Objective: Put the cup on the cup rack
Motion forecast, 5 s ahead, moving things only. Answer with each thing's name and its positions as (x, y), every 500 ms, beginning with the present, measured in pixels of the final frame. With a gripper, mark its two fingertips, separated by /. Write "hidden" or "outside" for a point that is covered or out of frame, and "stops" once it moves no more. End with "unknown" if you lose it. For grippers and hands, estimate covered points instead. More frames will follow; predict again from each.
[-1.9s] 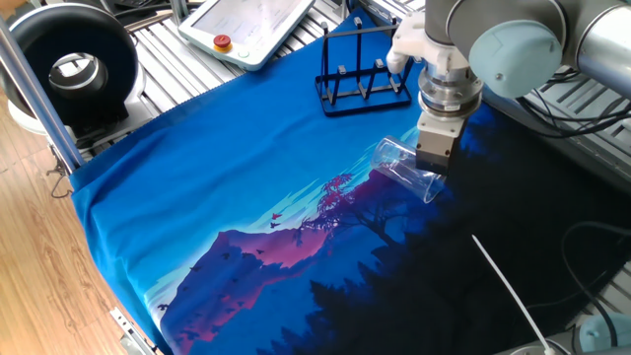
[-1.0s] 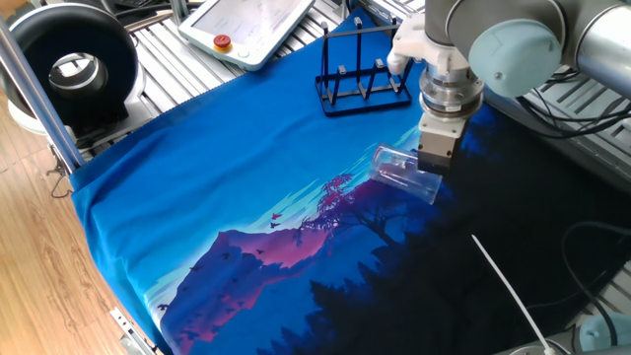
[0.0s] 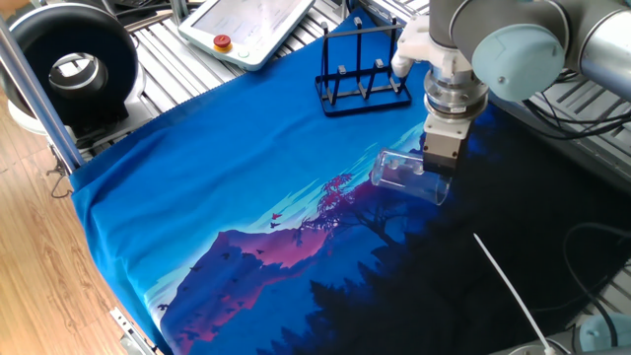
clear glass cup: (411, 177) (419, 173) (412, 166) (384, 164) (361, 169) stops
robot gripper: (433, 178)/(440, 134) (441, 179)/(445, 135) (447, 181)/(450, 137) (450, 182)/(454, 138) (448, 180)/(452, 136) (423, 170)/(430, 125) (389, 161)/(399, 117) (381, 160)/(392, 117) (383, 163)/(393, 120) (386, 165)/(395, 121) (390, 167)/(397, 123)

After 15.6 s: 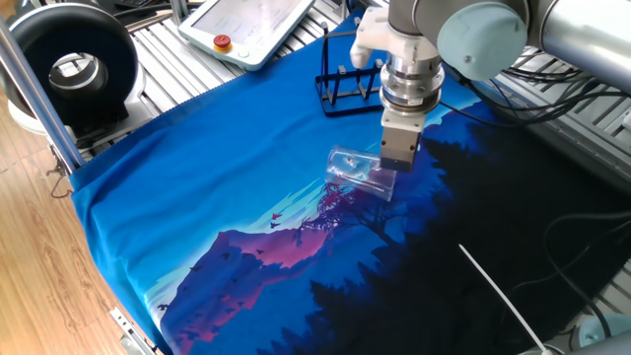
clear glass cup: (362, 174) (366, 181) (372, 190) (380, 191) (386, 181) (394, 170) (403, 162) stops
robot gripper: (391, 175)/(399, 129) (394, 175)/(401, 130) (396, 175)/(403, 130) (403, 176)/(408, 131) (413, 179)/(418, 134) (423, 183)/(429, 139) (435, 188)/(440, 143) (450, 190)/(451, 144) (459, 190)/(458, 142) (436, 185)/(435, 134) (373, 204)/(374, 148)

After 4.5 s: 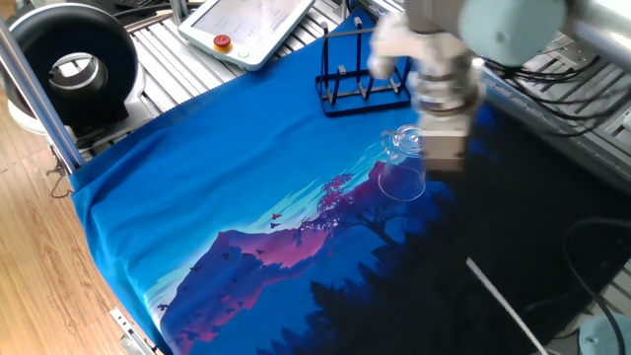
robot gripper: (436, 185)/(435, 134) (373, 204)/(374, 148) (355, 210)/(350, 154) (359, 204)/(346, 150) (390, 187)/(366, 137) (420, 178)/(390, 132) (429, 175)/(397, 130) (427, 174)/(396, 130) stops

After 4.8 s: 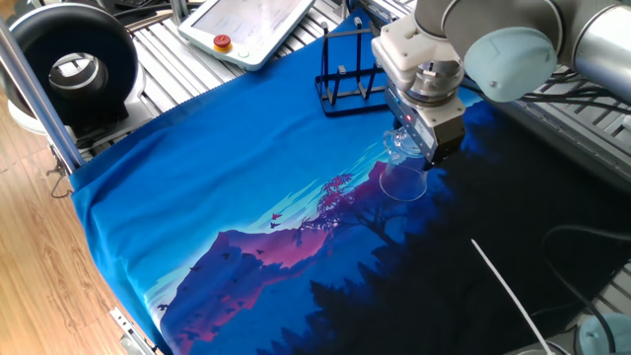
robot gripper: (425, 171)/(396, 128) (423, 173)/(396, 129) (430, 177)/(402, 132) (422, 176)/(398, 130) (411, 180)/(397, 131) (358, 195)/(383, 147) (343, 199)/(384, 155) (348, 196)/(390, 160) (343, 197)/(387, 166) (339, 197)/(385, 168) (336, 189)/(389, 166)

